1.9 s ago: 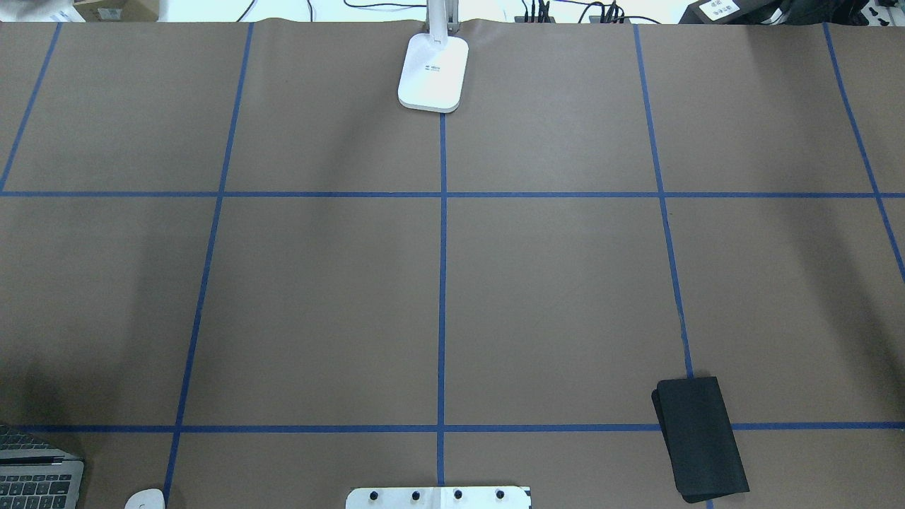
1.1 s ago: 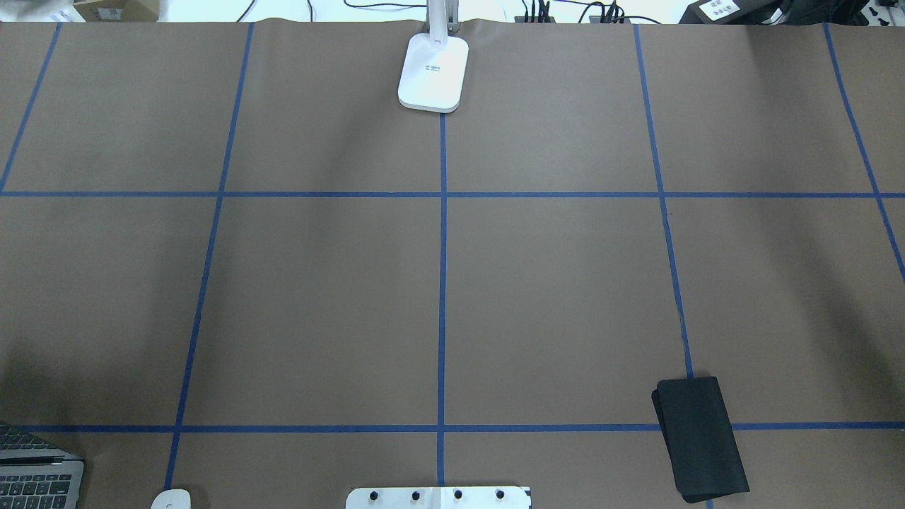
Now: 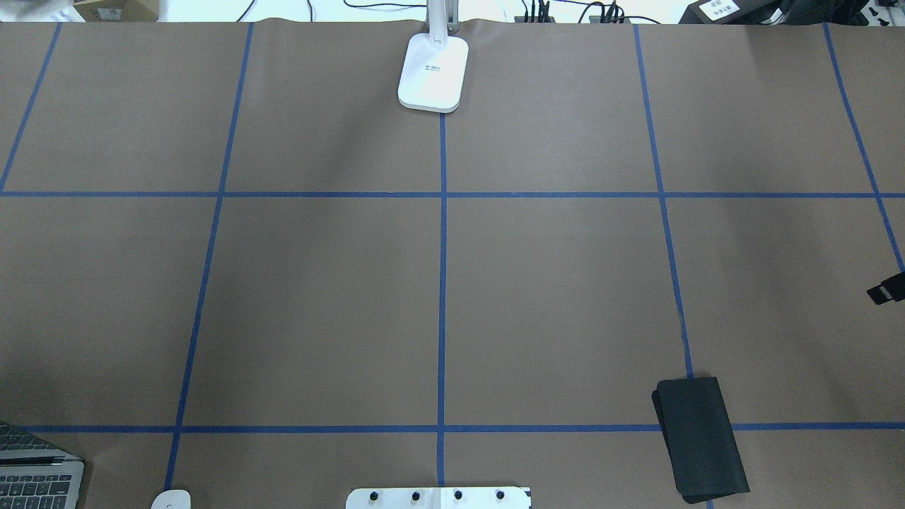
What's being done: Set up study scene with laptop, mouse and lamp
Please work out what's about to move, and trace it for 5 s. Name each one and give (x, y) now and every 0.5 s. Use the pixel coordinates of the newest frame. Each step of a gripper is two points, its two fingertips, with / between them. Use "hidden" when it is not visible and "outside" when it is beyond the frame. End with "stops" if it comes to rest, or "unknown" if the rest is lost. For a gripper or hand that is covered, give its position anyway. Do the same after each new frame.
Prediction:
robot's right gripper: (882, 295)/outside (780, 332)/(828, 316) (761, 339)/(810, 324) (751, 338)/(799, 322) (738, 336)/(784, 319) (731, 330)/(779, 316) (733, 334)/(782, 321) stops

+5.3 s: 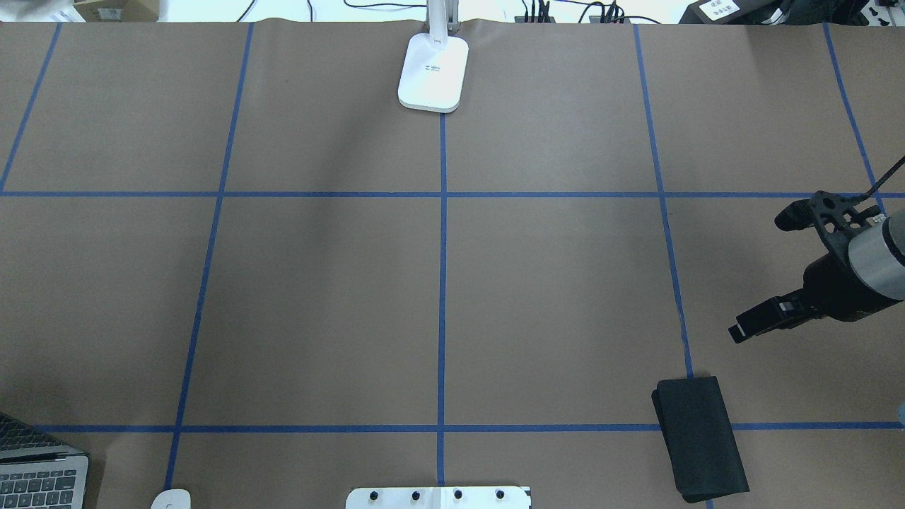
grey laptop: (37, 469) (41, 463) (48, 444) (58, 417) (72, 380) (93, 328) (134, 252) (177, 191) (221, 185) (266, 179) (301, 174)
robot's left gripper: outside outside outside outside outside (38, 218)/(37, 222) (90, 151)/(89, 154) (138, 94)/(137, 97) (217, 95)/(216, 98) (270, 85)/(270, 88) (301, 87)/(300, 89)
robot's right gripper: (734, 335)/(783, 322) (734, 335)/(783, 322) (738, 334)/(788, 322) (744, 339)/(794, 329) (745, 341)/(795, 331) (746, 342)/(797, 333) (743, 344)/(793, 336) (738, 349)/(787, 342) (730, 351)/(778, 345) (725, 351)/(772, 345) (718, 348)/(766, 342)

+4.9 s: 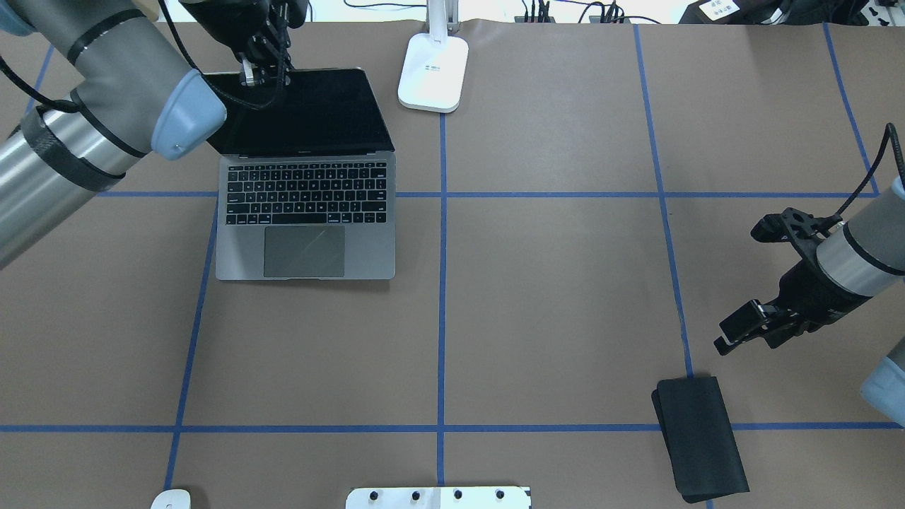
robot's left gripper: (297, 86)/(296, 89) (309, 86)/(308, 89) (309, 87)/(309, 90) (313, 94)/(313, 97) (315, 101)/(314, 104) (315, 93)/(313, 109) (288, 70)/(284, 125) (169, 167)/(182, 224) (86, 241)/(119, 280) (72, 254)/(109, 288) (69, 255)/(106, 289)
robot's right gripper: (719, 348)/(766, 343) (718, 348)/(765, 343) (712, 348)/(759, 344) (710, 347)/(757, 343) (710, 347)/(756, 343) (709, 347)/(755, 343) (708, 348)/(754, 344) (699, 374)/(746, 368) (693, 414)/(741, 403) (699, 439)/(743, 426) (712, 455)/(751, 443)

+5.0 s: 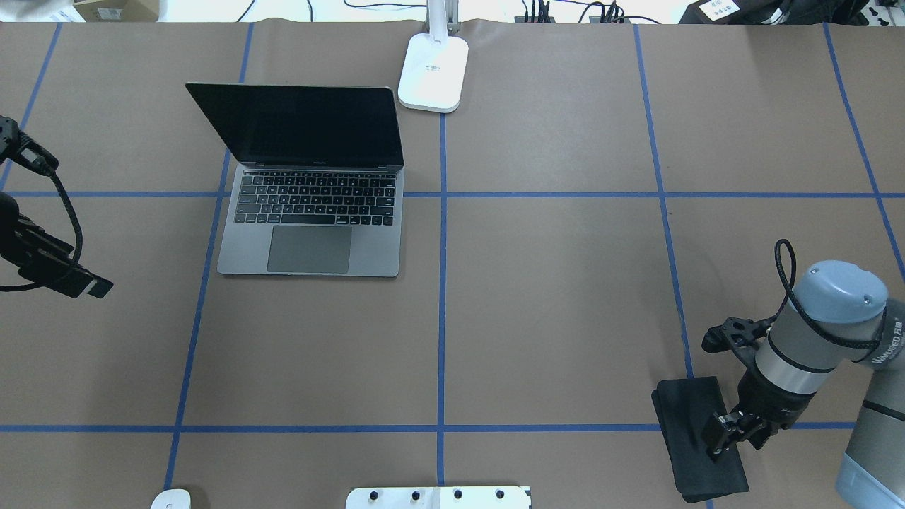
black mouse pad: (700, 438) (697, 436) (695, 434) (687, 382) (677, 320) (665, 255) (631, 180) (597, 133) (566, 106) (551, 94) (541, 117)
robot's left gripper: (69, 255)/(106, 289) (70, 254)/(107, 289) (65, 256)/(100, 293) (61, 260)/(95, 297) (31, 284)/(80, 305) (31, 311)/(90, 315) (44, 354)/(107, 351) (78, 422)/(141, 422) (92, 476)/(158, 476) outside outside
robot's right gripper: (712, 455)/(752, 443) (716, 463)/(748, 453) (725, 460)/(731, 457) (723, 430)/(724, 429) (721, 369)/(723, 369) (685, 284)/(687, 283) (650, 201)/(652, 200) (617, 150)/(619, 150) (583, 121)/(585, 120) (577, 105)/(579, 104) (567, 125)/(569, 124)

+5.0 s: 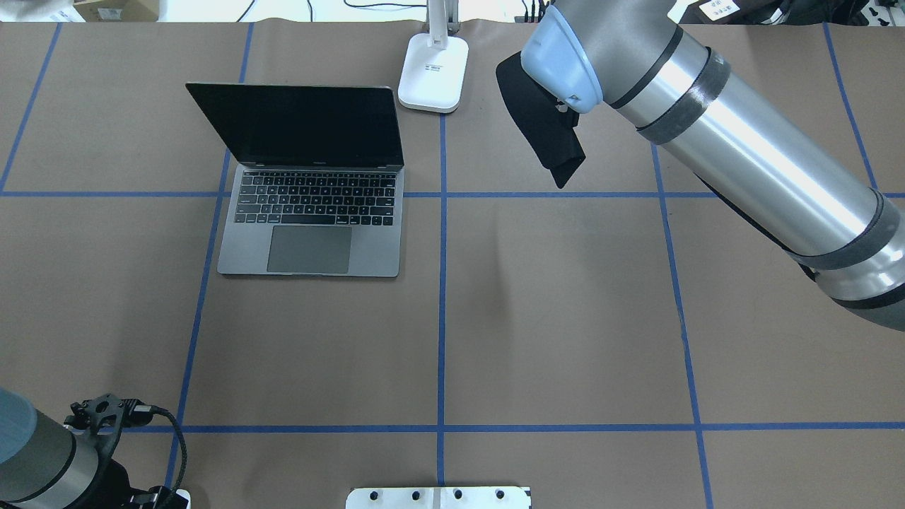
white computer mouse: (171, 502) (171, 502) (171, 502) (171, 502) (171, 502) (171, 502) (173, 502) (175, 502) (176, 501) (178, 487) (213, 443)
black mouse pad: (540, 117) (541, 175) (539, 216) stops
robot's left gripper: outside outside outside outside outside outside outside outside outside outside (183, 434)/(220, 429)
robot's right gripper: (567, 125)/(570, 124) (569, 137)/(582, 132) (555, 146)/(604, 129) (553, 145)/(611, 123) (553, 145)/(611, 123) (553, 146)/(612, 123) (554, 146)/(612, 122) (558, 147)/(616, 124) (559, 148)/(617, 124) (568, 154)/(626, 130) (583, 159)/(641, 135)

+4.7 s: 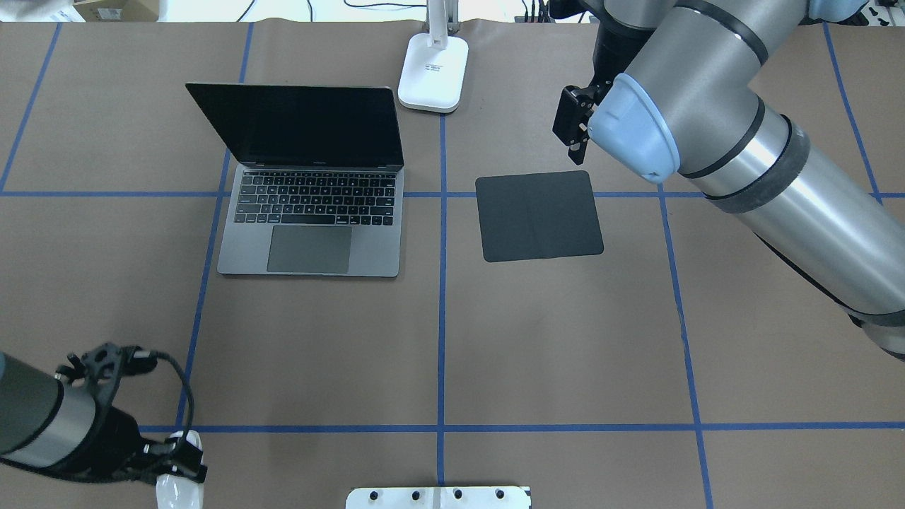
white computer mouse: (180, 476) (246, 410) (312, 344) (377, 288) (432, 262) (490, 245) (520, 233) (523, 226) (526, 219) (528, 212) (522, 205)
robot's left gripper: (165, 481)/(203, 478) (218, 386)/(253, 379) (298, 313)/(331, 305) (359, 283)/(393, 272) (426, 252)/(461, 241) (483, 233)/(518, 222) (501, 227)/(536, 219) (510, 217)/(544, 210) (512, 207)/(546, 202) (509, 200)/(542, 196) (502, 196)/(535, 192)
robot's right gripper: (577, 160)/(635, 135) (591, 154)/(650, 130) (606, 146)/(665, 124) (621, 141)/(680, 120) (645, 129)/(703, 109) (663, 118)/(722, 100) (677, 114)/(737, 97) (679, 112)/(740, 94) (685, 106)/(746, 89) (688, 105)/(750, 88) (692, 106)/(753, 89)

